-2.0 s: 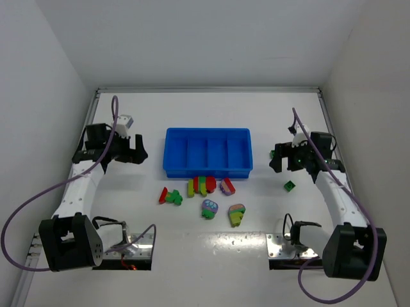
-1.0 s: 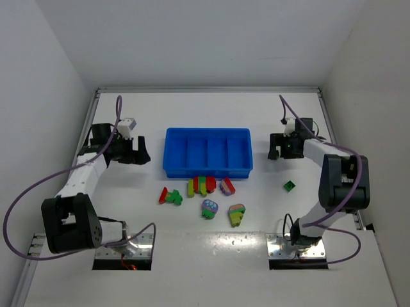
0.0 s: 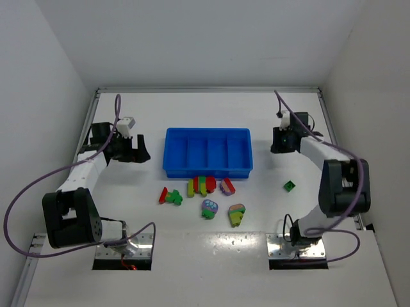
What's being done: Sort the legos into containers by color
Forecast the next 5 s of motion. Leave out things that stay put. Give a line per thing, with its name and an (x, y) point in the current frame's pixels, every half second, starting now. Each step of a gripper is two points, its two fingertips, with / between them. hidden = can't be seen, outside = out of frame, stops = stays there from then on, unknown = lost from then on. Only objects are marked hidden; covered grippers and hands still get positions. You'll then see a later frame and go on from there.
small green brick: (275, 148) (249, 126) (241, 139) (237, 152) (235, 162) stops
small green brick: (290, 186) (290, 186) (290, 186) (290, 186) (290, 186) (290, 186) (290, 186) (289, 185) (277, 142) (248, 139) (238, 151)
robot's right gripper: (273, 150)/(279, 149) (249, 127)/(253, 125) (239, 141)/(244, 139) (237, 143)/(250, 136) (263, 162)/(278, 150) (284, 193)/(297, 179) (285, 194)/(298, 181) (289, 187)/(292, 184) (283, 142)/(287, 138) (244, 142)/(247, 139) (239, 144)/(244, 140)

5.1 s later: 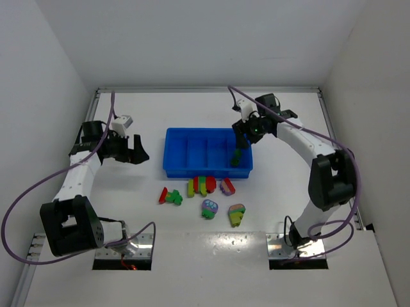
small green brick: (178, 200) (178, 200) (178, 200) (178, 200) (178, 200) (178, 200) (179, 199) (180, 197) (186, 185) (190, 174) (190, 171)
long green brick: (174, 196) (174, 196) (174, 196) (174, 196) (174, 196) (174, 196) (175, 195) (176, 193) (180, 182) (183, 172) (184, 168)
small green brick: (169, 197) (169, 197) (169, 197) (169, 197) (169, 197) (170, 197) (170, 196) (171, 194) (174, 184) (178, 175) (178, 172)
rounded red brick: (163, 196) (163, 196) (163, 196) (163, 196) (163, 196) (164, 196) (164, 195) (165, 193) (168, 185) (172, 177) (173, 173)
robot's left gripper: (132, 153)/(149, 157) (138, 159)/(147, 175) (152, 184)/(148, 205) (164, 185)/(157, 207) (167, 186)/(161, 206) (167, 187)/(161, 206) (166, 188)/(162, 203) (166, 186)/(164, 200) (168, 178)/(170, 194) (172, 169)/(176, 184) (172, 168)/(177, 182)
robot's right gripper: (237, 146)/(246, 138) (238, 142)/(249, 132) (245, 150)/(257, 139) (246, 150)/(257, 140) (245, 153)/(256, 143) (244, 154)/(255, 144) (244, 155)/(255, 146) (241, 158)/(251, 149) (231, 166)/(232, 162) (209, 173)/(207, 171) (196, 178)/(197, 177)

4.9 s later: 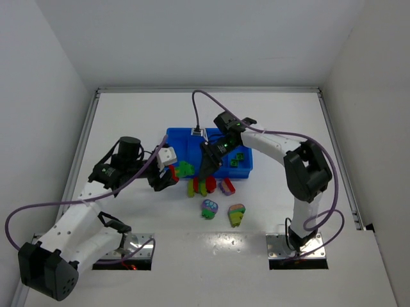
small green brick: (190, 171) (190, 171) (192, 171) (196, 169) (231, 156) (239, 150) stops
long green brick: (184, 168) (185, 169) (185, 170) (184, 171) (184, 171) (185, 171) (185, 171) (187, 173) (189, 170) (191, 167) (199, 163)
robot's left gripper: (171, 167)/(177, 182) (173, 168)/(178, 183) (173, 168)/(178, 182) (172, 170)/(177, 184) (171, 170)/(176, 184) (171, 170)/(176, 185) (172, 170)/(177, 184) (174, 171)/(178, 185) (177, 168)/(181, 182) (180, 165)/(184, 179) (180, 163)/(184, 178)
robot's right gripper: (198, 180)/(199, 179) (192, 177)/(194, 176) (191, 177)/(192, 177) (195, 176)/(198, 174) (228, 159)/(234, 156) (239, 153)/(246, 150) (235, 155)/(249, 149) (207, 156)/(213, 153) (194, 164)/(197, 165) (190, 167)/(192, 168) (194, 166)/(195, 166)

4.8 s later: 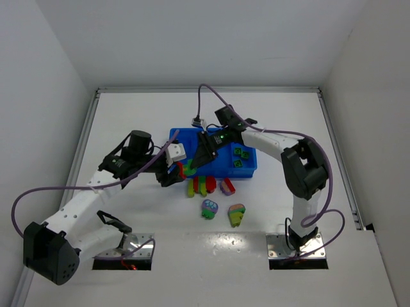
long green brick: (192, 167) (216, 154) (240, 148) (245, 162) stops
small green brick: (186, 170) (186, 172) (186, 173) (186, 173) (187, 172) (188, 171) (193, 167) (216, 148) (241, 136) hidden (240, 140)
robot's right gripper: (191, 167)/(192, 168) (215, 149)/(216, 150) (241, 146)/(246, 145) (235, 148)/(247, 144) (200, 164)/(205, 163) (187, 168)/(191, 167) (186, 172)/(188, 171) (210, 150)/(212, 150) (238, 137)/(244, 135) (242, 138)/(249, 136) (237, 139)/(243, 137)

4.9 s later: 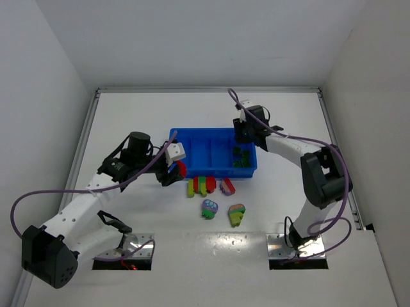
rounded red brick: (181, 169) (183, 167) (182, 151) hidden hidden (184, 140) stops
robot's left gripper: (179, 163)/(184, 177) (179, 161)/(185, 174) (179, 149)/(189, 157) (176, 141)/(189, 144) (178, 135)/(191, 137) (176, 135)/(190, 137) (173, 131)/(191, 134) (178, 145)/(187, 151) (186, 181)/(190, 199) (195, 196)/(190, 214) (199, 190)/(202, 206)
robot's right gripper: (237, 138)/(243, 136) (234, 139)/(248, 136) (231, 127)/(248, 123) (246, 123)/(263, 118) (249, 126)/(265, 122) (248, 128)/(264, 124) (248, 130)/(264, 126) (253, 138)/(269, 133) (254, 167)/(266, 156) (260, 174)/(273, 163) (256, 182)/(264, 166)

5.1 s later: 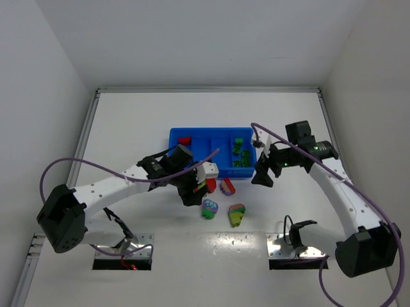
red, tan and purple brick stack: (227, 187) (227, 187) (227, 187) (227, 187) (227, 187) (228, 187) (224, 183) (217, 173) (210, 162) (205, 159) (203, 160)
robot's left gripper: (197, 188)/(201, 203) (197, 185)/(202, 200) (197, 184)/(202, 198) (175, 160)/(188, 173) (173, 156)/(186, 169) (172, 154)/(187, 167) (175, 160)/(188, 172) (193, 170)/(199, 180) (196, 169)/(201, 172) (195, 165)/(200, 168) (196, 165)/(200, 168)
robot's right gripper: (252, 181)/(257, 163) (250, 194)/(252, 175) (240, 192)/(244, 177) (220, 192)/(230, 181) (223, 189)/(235, 180) (224, 190)/(231, 185) (222, 188)/(227, 181) (216, 178)/(219, 169) (211, 168)/(215, 159) (205, 169)/(208, 160) (202, 171)/(205, 161)

